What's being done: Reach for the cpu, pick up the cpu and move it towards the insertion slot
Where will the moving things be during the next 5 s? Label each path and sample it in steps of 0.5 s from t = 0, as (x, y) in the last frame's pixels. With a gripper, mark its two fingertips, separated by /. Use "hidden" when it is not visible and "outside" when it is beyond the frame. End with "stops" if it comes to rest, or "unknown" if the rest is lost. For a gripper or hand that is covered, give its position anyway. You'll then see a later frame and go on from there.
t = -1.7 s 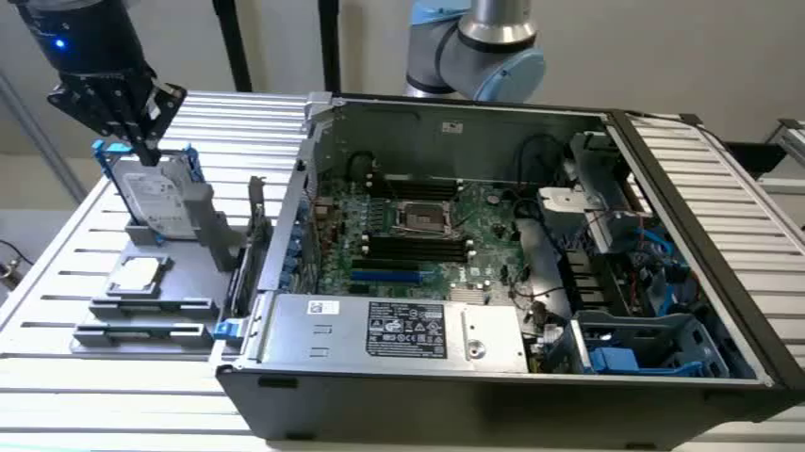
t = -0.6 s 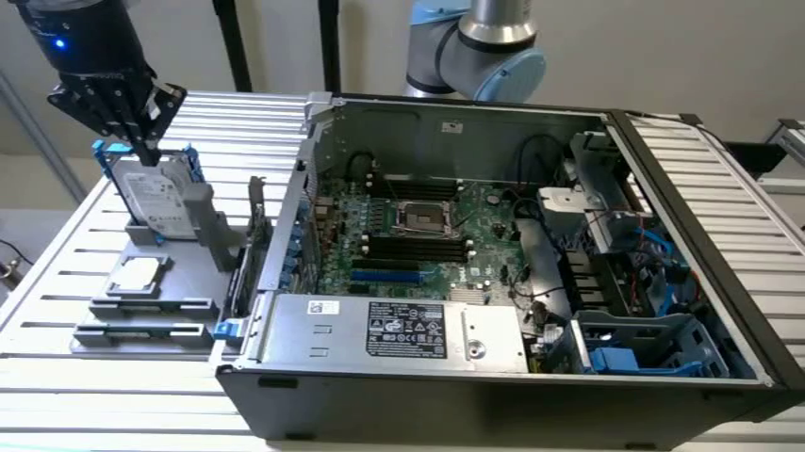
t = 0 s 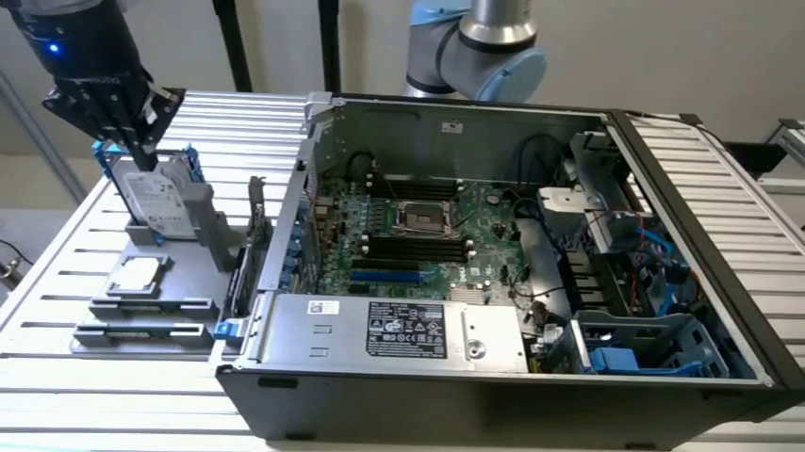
gripper: (150, 167)/(149, 167) (139, 181)/(138, 181) (123, 192)/(122, 192) (101, 196)/(100, 196) (93, 195)/(92, 195) (96, 195)/(89, 195) (106, 195)/(78, 195) (115, 194)/(67, 193) (118, 194)/(64, 193) (120, 200)/(66, 199) (122, 206)/(70, 205)

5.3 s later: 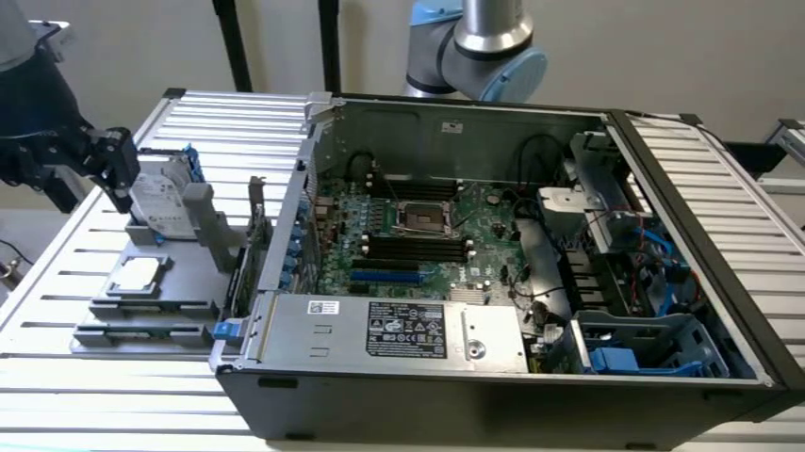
gripper: (124, 209)/(72, 209) (126, 214)/(73, 216) (127, 219)/(75, 221) (130, 225)/(80, 226) (133, 232)/(84, 230) (136, 237)/(88, 235) (139, 242)/(92, 240) (142, 247)/(96, 245) (145, 251)/(100, 249) (148, 256)/(104, 254) (151, 261)/(107, 259)

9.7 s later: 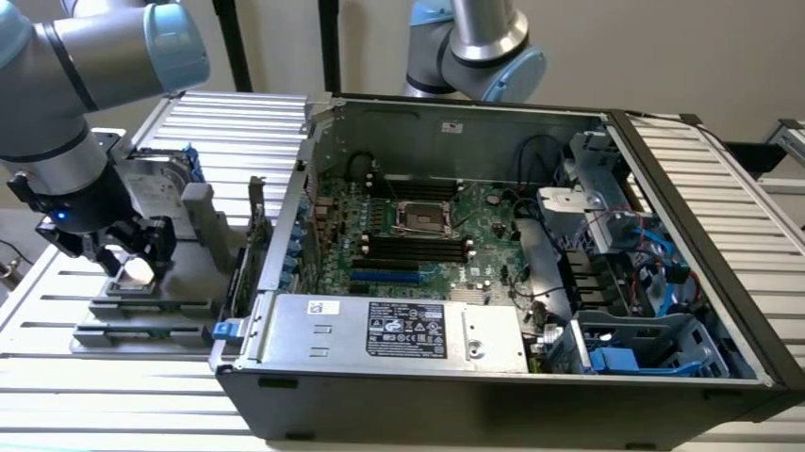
silver square CPU: (137, 272) (137, 272) (137, 272) (137, 272) (136, 271) (132, 266) (126, 257) (118, 246) (112, 233) (109, 220) (105, 207)
gripper: (160, 274)/(117, 273) (160, 274)/(117, 273) (157, 275)/(121, 274) (157, 275)/(122, 274) (157, 275)/(122, 274) (154, 270)/(118, 269) (147, 259)/(110, 258) (140, 248)/(102, 247) (132, 236)/(93, 234) (126, 222)/(85, 221) (125, 209)/(83, 207)

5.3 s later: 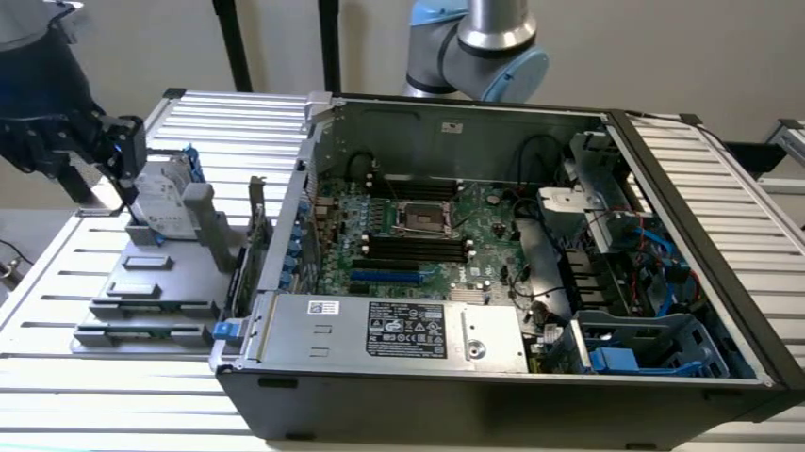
silver square CPU: (103, 200) (117, 186) (133, 174) (150, 166) (170, 160) (192, 156) (215, 154) (238, 153) (263, 153) (286, 153) (310, 153)
gripper: (129, 200)/(86, 199) (141, 185)/(97, 183) (158, 174)/(113, 172) (177, 166)/(131, 165) (198, 160)/(151, 158) (219, 155)/(172, 153) (241, 153)/(195, 151) (265, 153)/(218, 151) (288, 153)/(242, 151) (311, 154)/(266, 152) (334, 154)/(289, 152)

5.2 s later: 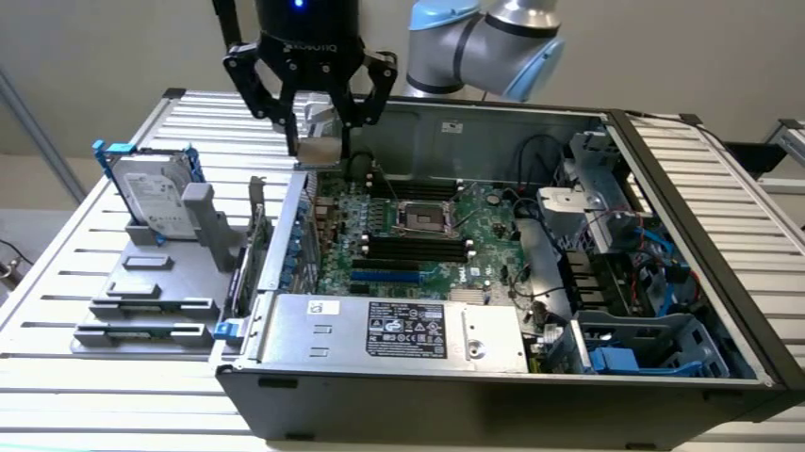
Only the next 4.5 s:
silver square CPU: (320, 153) (340, 151) (360, 149) (380, 148) (400, 146) (411, 142) (419, 140) (426, 139) (429, 141) (432, 143)
gripper: (343, 155)/(298, 153) (366, 154)/(322, 152) (388, 152)/(344, 150) (406, 150)/(363, 148) (420, 147)/(379, 145) (430, 144)/(391, 142) (438, 142)/(400, 140) (443, 142)/(406, 140) (447, 144)/(411, 142) (449, 146)/(414, 144)

